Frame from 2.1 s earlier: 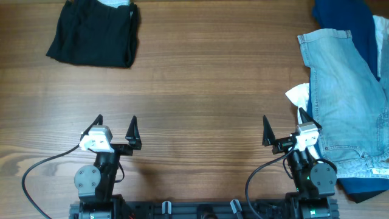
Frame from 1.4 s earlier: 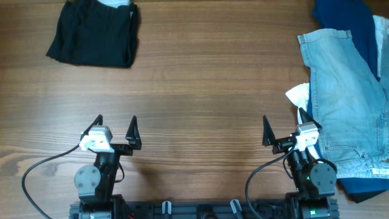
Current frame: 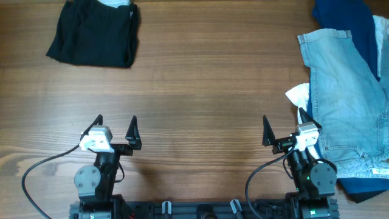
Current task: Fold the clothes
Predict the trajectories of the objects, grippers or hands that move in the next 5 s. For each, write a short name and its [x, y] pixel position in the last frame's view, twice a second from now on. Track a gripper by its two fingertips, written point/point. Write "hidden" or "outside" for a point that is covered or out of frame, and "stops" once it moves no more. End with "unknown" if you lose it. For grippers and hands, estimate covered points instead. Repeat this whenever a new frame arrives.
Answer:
light blue denim shorts: [351, 108] [351, 108] [351, 108] [351, 108] [351, 108] [351, 108] [351, 108] [351, 108] [351, 108] [351, 108] [335, 100]
robot's left gripper: [102, 116]/[133, 117] [109, 116]/[139, 119] [104, 97]/[134, 96] [111, 92]/[139, 85] [118, 92]/[143, 85] [119, 92]/[144, 85] [119, 89]/[144, 83] [119, 89]/[144, 82] [119, 89]/[144, 82] [119, 88]/[144, 81] [118, 86]/[143, 77]
robot's right gripper: [266, 116]/[300, 109] [267, 115]/[302, 108] [275, 94]/[311, 90] [254, 62]/[285, 57] [283, 64]/[308, 71] [305, 62]/[325, 70] [312, 46]/[335, 52] [313, 61]/[331, 66] [322, 64]/[323, 64] [317, 65]/[318, 65] [299, 34]/[299, 34]

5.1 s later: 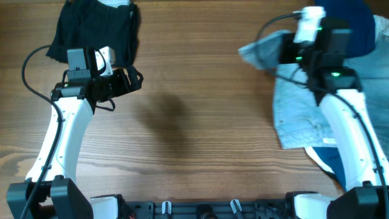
light blue denim shorts: [331, 97] [271, 99] [243, 107] [241, 108] [241, 108] [241, 107] [215, 112] [177, 120] stops
robot's left gripper: [116, 86]/[141, 77] [101, 87]/[129, 78] [91, 90]/[118, 78] [116, 95]/[142, 87] [139, 113]/[163, 109] [148, 113]/[159, 112] [120, 106]/[121, 106] [77, 93]/[107, 87] [91, 92]/[120, 83] [102, 89]/[130, 80] [104, 85]/[132, 77]
robot's right gripper: [276, 36]/[276, 36] [175, 84]/[175, 83] [165, 118]/[167, 116] [220, 75]/[246, 69] [246, 71]/[272, 70] [247, 71]/[273, 71] [246, 70]/[273, 70] [241, 70]/[266, 69] [227, 50]/[245, 50] [229, 47]/[231, 47] [203, 40]/[205, 39]

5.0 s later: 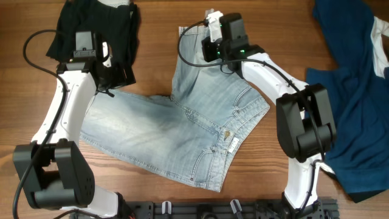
light blue denim shorts: [177, 119] [176, 120] [176, 120] [176, 120] [174, 121] [171, 122] [188, 108] [205, 95] [216, 87] stops
robot's left gripper: [104, 85]/[132, 77] [137, 53]/[163, 50] [169, 57]/[192, 59] [178, 68]/[181, 69] [157, 80]/[157, 80] [124, 93]/[153, 90] [121, 76]/[151, 71] [122, 69]/[153, 64] [129, 57]/[159, 51] [135, 63]/[164, 58] [136, 72]/[166, 65]
robot's right gripper: [203, 40]/[205, 39] [234, 46]/[261, 47] [241, 46]/[269, 48] [241, 46]/[269, 48] [241, 47]/[269, 50] [239, 71]/[267, 74] [246, 97]/[261, 98] [262, 87]/[262, 87] [284, 45]/[310, 51] [284, 51]/[311, 64] [304, 83]/[334, 106]

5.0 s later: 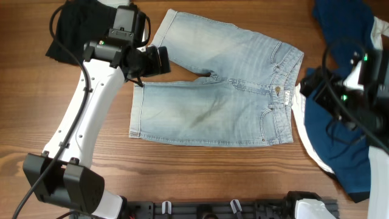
light blue denim shorts: [219, 86] [219, 86] [219, 86] [219, 86] [219, 86] [219, 86] [217, 84] [213, 82] [213, 92] [218, 101] [228, 103]
robot's left gripper: [136, 72]/[166, 65] [121, 134]/[137, 109] [136, 142]/[144, 125] [141, 131]/[142, 128] [142, 129]/[142, 128] [142, 129]/[142, 128] [137, 131]/[137, 131] [111, 110]/[111, 110] [97, 103]/[97, 102] [139, 69]/[139, 68] [167, 58]/[172, 52]
robot's right gripper: [304, 83]/[334, 106] [291, 105]/[319, 126] [283, 113]/[308, 133] [281, 117]/[303, 136] [279, 125]/[293, 143] [276, 132]/[285, 142] [276, 131]/[277, 132] [289, 108]/[290, 109] [300, 127]/[301, 128] [290, 127]/[292, 128] [291, 118]/[292, 119]

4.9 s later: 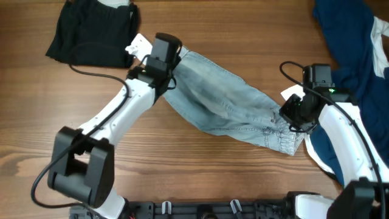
light blue denim shorts: [227, 104] [229, 101] [230, 101] [230, 101] [230, 101] [223, 102] [194, 108] stops
robot's left gripper: [164, 57]/[166, 55] [162, 64]/[181, 44] [156, 74]/[180, 59] [148, 90]/[170, 81] [154, 91]/[172, 82] [157, 86]/[158, 86] [124, 117]/[125, 116] [121, 118]/[125, 113] [107, 94]/[115, 83] stops
robot's right gripper: [289, 118]/[290, 119] [293, 109]/[300, 117] [291, 91]/[314, 110] [298, 73]/[326, 90] [298, 73]/[325, 90] [297, 75]/[325, 91] [280, 75]/[307, 89] [252, 91]/[263, 94] [237, 98]/[240, 99] [232, 74]/[234, 75] [256, 89]/[259, 91]

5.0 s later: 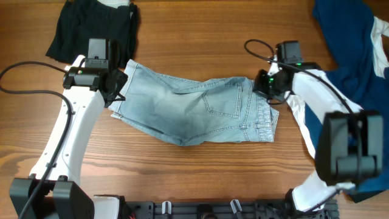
light blue denim shorts: [193, 107] [193, 107] [193, 108] [194, 115] [194, 116] [194, 116] [194, 114] [193, 100] stops
robot's left gripper: [107, 92]/[115, 81] [106, 93]/[116, 78] [106, 93]/[116, 78] [105, 93]/[116, 78] [105, 94]/[116, 77] [105, 94]/[117, 77] [105, 94]/[117, 77] [105, 94]/[117, 76] [118, 90]/[118, 90] [132, 99]/[132, 99] [133, 99]/[133, 99]
robot's right gripper: [256, 89]/[259, 91] [261, 110]/[273, 115] [271, 112]/[271, 112] [273, 149]/[273, 149] [260, 137]/[281, 151] [263, 120]/[284, 134] [267, 118]/[268, 118] [260, 84]/[263, 85] [252, 72]/[262, 74] [219, 83]/[220, 83] [212, 69]/[213, 69]

